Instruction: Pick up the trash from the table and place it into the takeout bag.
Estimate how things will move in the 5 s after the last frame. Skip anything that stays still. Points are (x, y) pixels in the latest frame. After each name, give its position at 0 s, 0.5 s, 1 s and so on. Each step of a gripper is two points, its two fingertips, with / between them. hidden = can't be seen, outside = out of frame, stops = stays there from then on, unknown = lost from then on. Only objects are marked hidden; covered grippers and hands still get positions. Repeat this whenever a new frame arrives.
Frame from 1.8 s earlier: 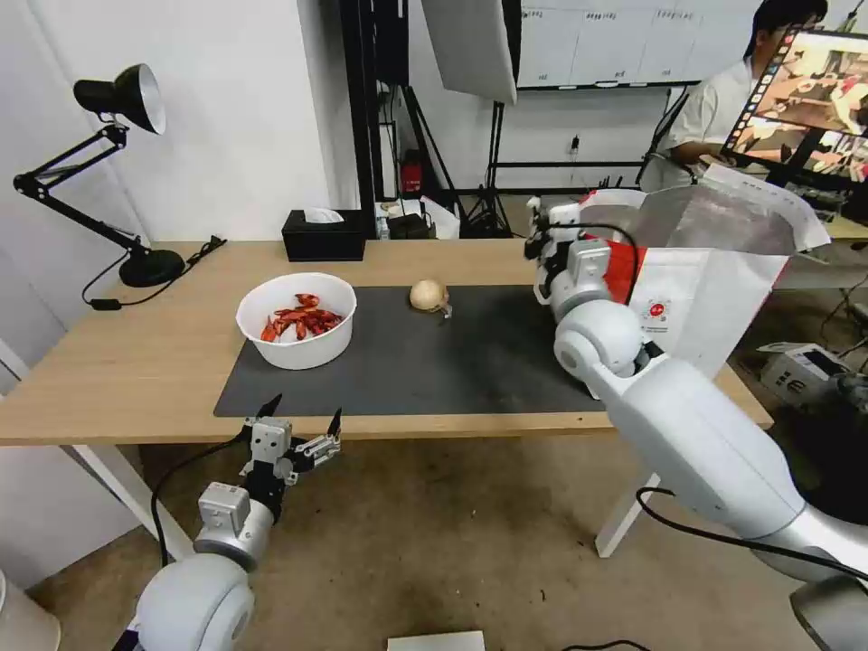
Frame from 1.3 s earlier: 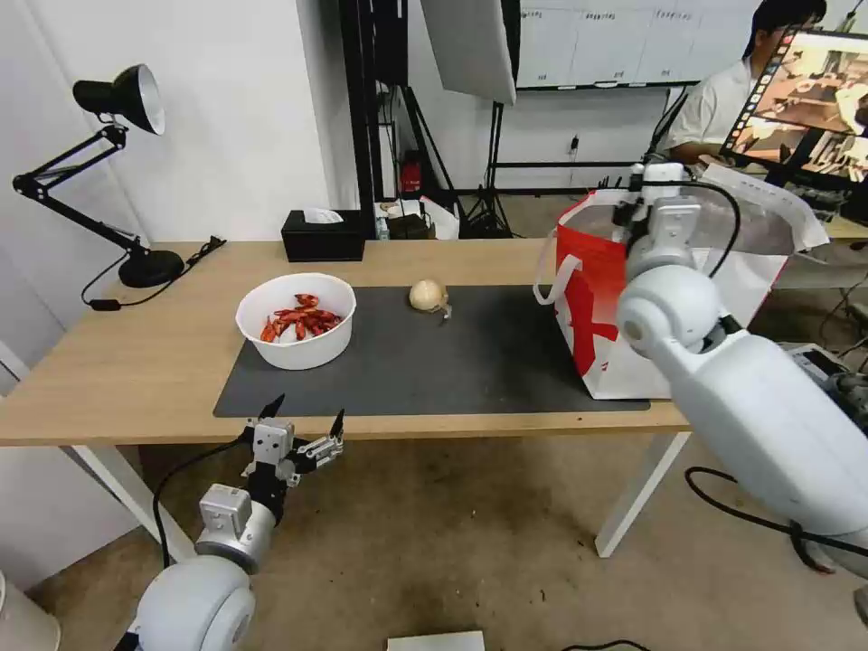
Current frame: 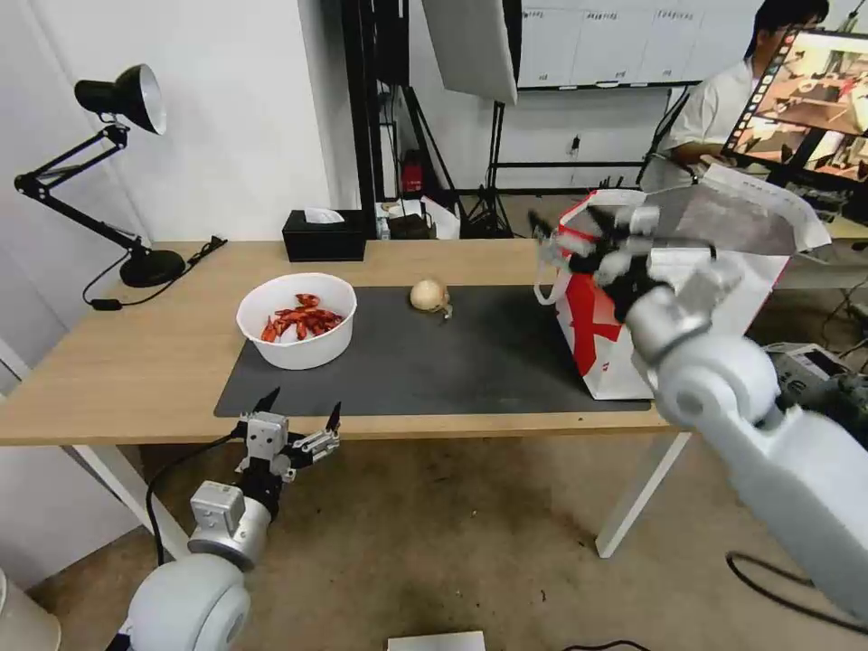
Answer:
robot's left gripper: (275, 391)/(339, 404) (271, 394)/(336, 406) (269, 426)/(333, 438) (265, 439)/(328, 451) (262, 438)/(326, 449) (257, 432)/(322, 443) (252, 427)/(317, 438) stops
robot's right gripper: (587, 213)/(529, 221) (614, 304)/(554, 319) (613, 419)/(555, 432) (602, 431)/(546, 443) (599, 432)/(543, 445) (565, 378)/(512, 395) (502, 268)/(453, 284) (454, 254)/(411, 267) (446, 272)/(405, 284) (446, 288)/(408, 301) (438, 291)/(418, 297)

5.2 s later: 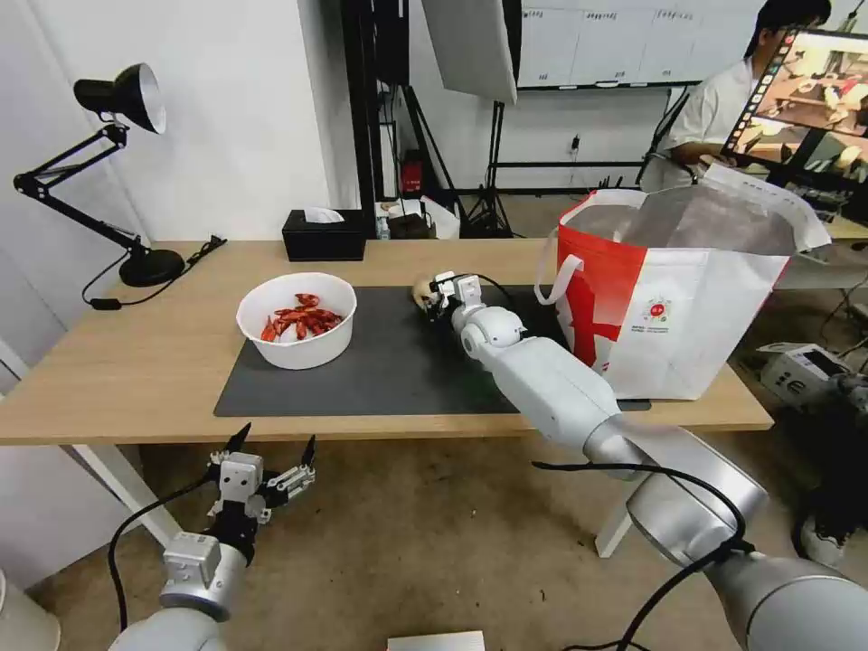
round beige onion: (430, 294) (447, 278) (485, 257) (538, 234) (593, 207) (661, 162) (671, 154) (661, 175) hidden hidden hidden
robot's left gripper: (247, 427)/(314, 437) (250, 425)/(317, 437) (252, 426)/(319, 438) (254, 428)/(322, 439) (250, 424)/(319, 435) (256, 423)/(325, 434) (260, 422)/(327, 433) (262, 420)/(329, 432) (262, 419)/(330, 431) (254, 411)/(323, 423) (254, 409)/(324, 420)
robot's right gripper: (436, 296)/(427, 298) (445, 282)/(444, 283) (484, 253)/(483, 253) (537, 267)/(536, 267) (584, 233)/(582, 233) (672, 170)/(669, 170) (673, 162)/(669, 163) (678, 176)/(636, 179) (689, 180)/(617, 186) (631, 214)/(565, 219) (634, 342)/(569, 352)

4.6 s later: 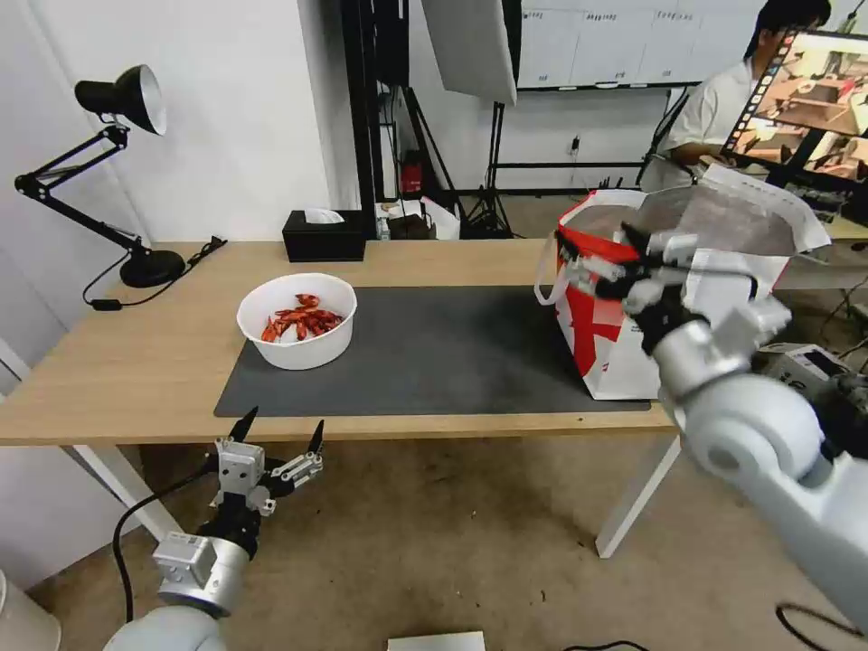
robot's left gripper: (254, 411)/(323, 423) (254, 409)/(324, 421) (255, 412)/(325, 423) (255, 415)/(324, 427) (230, 352)/(299, 363) (203, 294)/(264, 297) (240, 314)/(290, 306) (241, 315)/(291, 306) (213, 302)/(266, 294) (212, 332)/(264, 317) (228, 342)/(267, 330)
robot's right gripper: (621, 231)/(556, 239) (633, 367)/(569, 376) (606, 432)/(545, 440) (602, 439)/(541, 446) stops

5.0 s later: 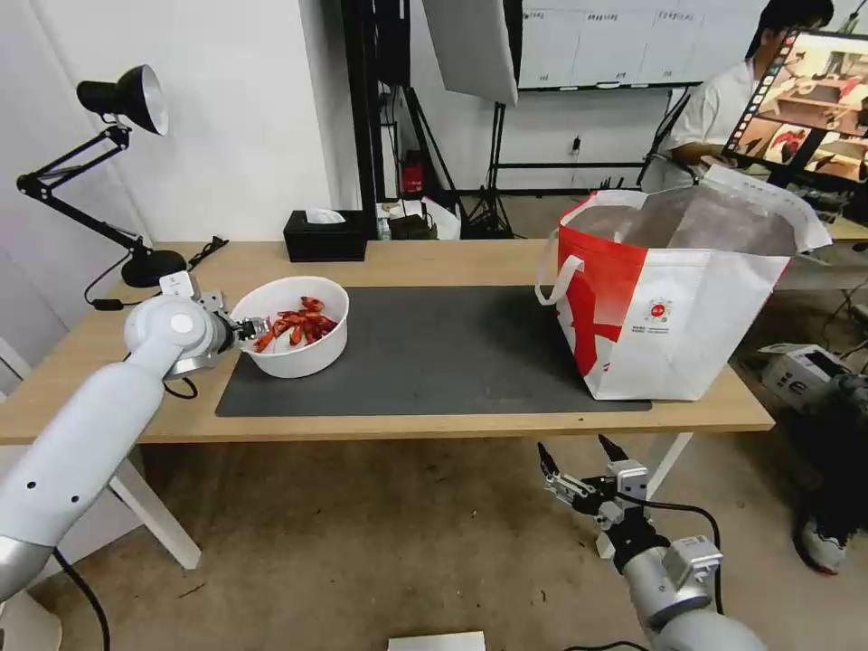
white bowl of crayfish shells: (290, 325) (297, 327) (310, 312) (345, 245) (421, 209) (498, 197) (575, 186) (646, 185) (665, 229) hidden hidden
robot's left gripper: (228, 342)/(267, 330) (247, 335)/(258, 332) (256, 322)/(257, 322) (294, 221)/(295, 221) (367, 186)/(368, 186) (483, 116)/(483, 116) (550, 129)/(550, 129) (586, 153)/(587, 153) (607, 194)/(607, 194) (594, 219)/(614, 226) (580, 195)/(634, 209)

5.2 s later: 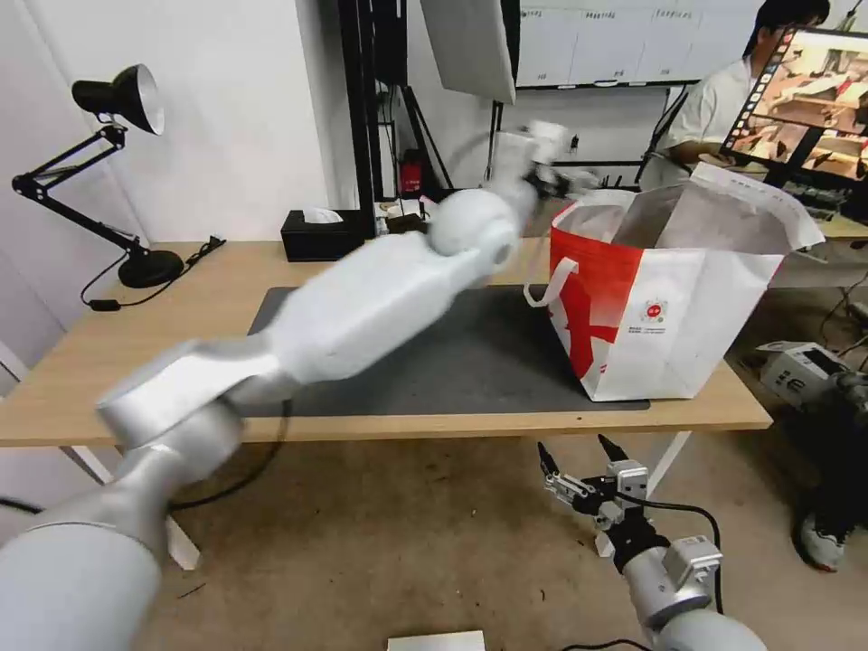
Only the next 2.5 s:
robot's left gripper: (518, 145)/(580, 161) (372, 185)/(434, 201) (272, 277)/(339, 288) (229, 372)/(299, 376) (230, 422)/(300, 423) (236, 437)/(305, 438)

